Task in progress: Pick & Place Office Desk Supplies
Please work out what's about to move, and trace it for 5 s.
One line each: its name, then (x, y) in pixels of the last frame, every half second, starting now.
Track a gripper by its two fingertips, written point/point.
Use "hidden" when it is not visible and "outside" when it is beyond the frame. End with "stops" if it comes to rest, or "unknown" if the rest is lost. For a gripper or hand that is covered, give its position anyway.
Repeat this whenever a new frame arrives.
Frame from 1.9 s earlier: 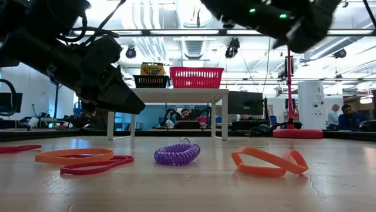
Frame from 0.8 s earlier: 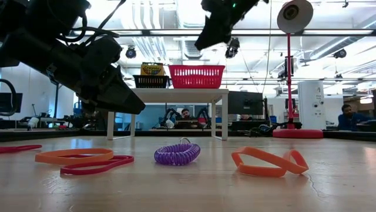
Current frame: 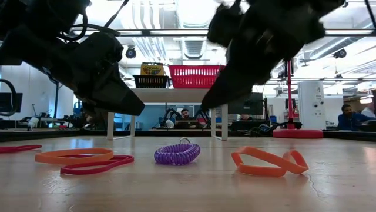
purple coil keychain: (177, 154) (176, 154) (158, 103) (149, 59) (182, 50) hidden hidden hidden hidden hidden hidden
robot's left gripper: (140, 113)/(143, 108) (137, 117)/(138, 111) (134, 117)/(133, 113) (150, 101)/(148, 96) (167, 104)/(167, 101) (167, 107)/(169, 104) (169, 104)/(172, 101) (165, 111)/(167, 109) (158, 66)/(158, 62) (91, 37)/(74, 28) (131, 48)/(124, 27)
robot's right gripper: (206, 101)/(203, 107) (168, 148)/(170, 150) (189, 156)/(188, 156) (149, 53)/(150, 55) (182, 28)/(183, 29) (209, 69)/(209, 70) (206, 76)/(207, 77) (203, 52)/(205, 54) (198, 13)/(198, 16) (238, 23)/(235, 26) (338, 96)/(302, 102)

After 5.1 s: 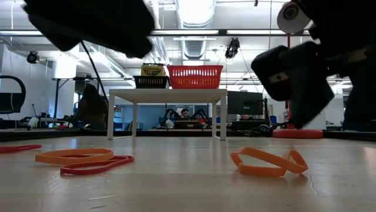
twisted orange rubber band: (270, 162) (269, 161) (243, 112) (216, 62) (204, 51) hidden hidden hidden hidden hidden hidden
robot's left gripper: (149, 50)/(150, 30) (182, 30)/(193, 3) (186, 26)/outside (170, 42)/(179, 27) (118, 59)/(122, 55) (118, 77)/(122, 71) (123, 72)/(127, 67) (130, 62)/(135, 57) (141, 64)/(148, 59) (145, 61)/(152, 55) (146, 60)/(153, 54)
robot's right gripper: (344, 116)/(298, 119) (316, 159)/(282, 153) (281, 142)/(280, 142) (208, 34)/(208, 34) (197, 62)/(197, 62) (197, 53)/(200, 57) (233, 24)/(233, 29) outside outside outside (315, 144)/(315, 144)

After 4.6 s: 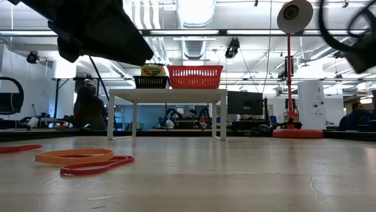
Crayola crayon box: hidden hidden hidden (243, 144) (249, 138) (243, 123) (243, 114) stops
robot's left gripper: (146, 61)/(152, 55) (147, 60)/(154, 54) (182, 86)/(188, 81) (207, 129)/(207, 129) (217, 138)/(217, 138) (216, 138)/(216, 138) (199, 136)/(199, 136) (194, 118)/(194, 118) stops
robot's right gripper: outside (274, 139)/(274, 139) (257, 111)/(257, 111) (275, 139)/(275, 139) (265, 132)/(265, 132) (242, 101)/(242, 101) (245, 80)/(245, 80) (234, 52)/(234, 54) (248, 66)/(244, 77) (248, 59)/(243, 71) (241, 62)/(239, 71)

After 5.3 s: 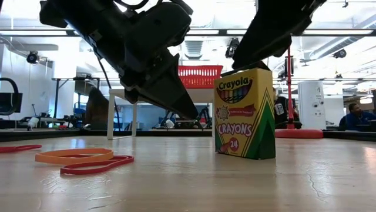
Crayola crayon box: (245, 114) (245, 114) (257, 126) (277, 144) (276, 139) (264, 129) (252, 118) (246, 115) (245, 113) (246, 120) (247, 129)
robot's left gripper: (195, 116)/(195, 116) (190, 124)/(191, 124) (196, 118)/(196, 118) (219, 90)/(219, 90) (252, 98)/(252, 98) (251, 134)/(251, 133) (236, 149)/(236, 149) (206, 157)/(206, 157) (176, 84)/(176, 84) (199, 68)/(201, 66) (233, 113)/(234, 113)
robot's right gripper: (236, 62)/(236, 69) (236, 63)/(235, 70) (245, 68)/(246, 72) (277, 85)/(276, 87) (314, 130)/(314, 132) (301, 138)/(301, 138) (263, 87)/(263, 87) (258, 77)/(258, 78) (246, 54)/(246, 54) (254, 63)/(254, 63) (274, 123)/(275, 130)

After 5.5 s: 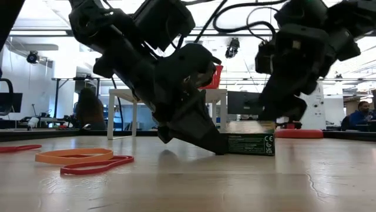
Crayola crayon box: (248, 138) (247, 120) (259, 145) (257, 145) (250, 141) (226, 126) (219, 142) (206, 132) (193, 121) (182, 113) (177, 115)
robot's left gripper: (224, 153)/(224, 153) (223, 154)/(223, 154) (181, 141)/(181, 141) (216, 134)/(216, 134) (205, 147)/(205, 147) (194, 137)/(194, 137) (180, 129)/(180, 129) (189, 133)/(189, 133) (183, 153)/(183, 152) (174, 161)/(174, 161) (170, 137)/(170, 137)
robot's right gripper: (260, 105)/(260, 121) (257, 68)/(255, 90) (257, 78)/(253, 98) (316, 130)/(311, 134) (287, 135)/(287, 135) (246, 89)/(246, 89) (225, 89)/(225, 89) (274, 127)/(274, 127) (271, 156)/(271, 156) (231, 121)/(231, 121) (229, 120)/(229, 121)

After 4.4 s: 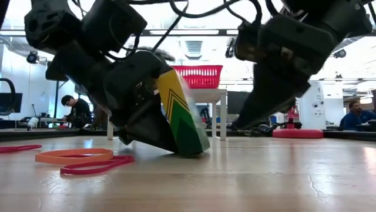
Crayola crayon box: (183, 113) (178, 115) (193, 114) (198, 113) (203, 113) (210, 114) (208, 113) (207, 113) (207, 113) (207, 113) (211, 114)
robot's left gripper: (174, 162)/(174, 162) (167, 148)/(167, 148) (177, 122)/(177, 122) (178, 110)/(178, 110) (184, 105)/(184, 105) (197, 90)/(197, 90) (195, 84)/(195, 84) (192, 90)/(192, 89) (187, 99)/(187, 99) stops
robot's right gripper: (237, 127)/(237, 127) (229, 120)/(229, 120) (229, 120)/(229, 120) (232, 119)/(232, 119) (214, 114)/(214, 114) (201, 103)/(201, 104) (234, 81)/(233, 87) (211, 38)/(211, 57) (193, 51)/(200, 59) (202, 59)/(209, 68) (201, 74)/(207, 79)

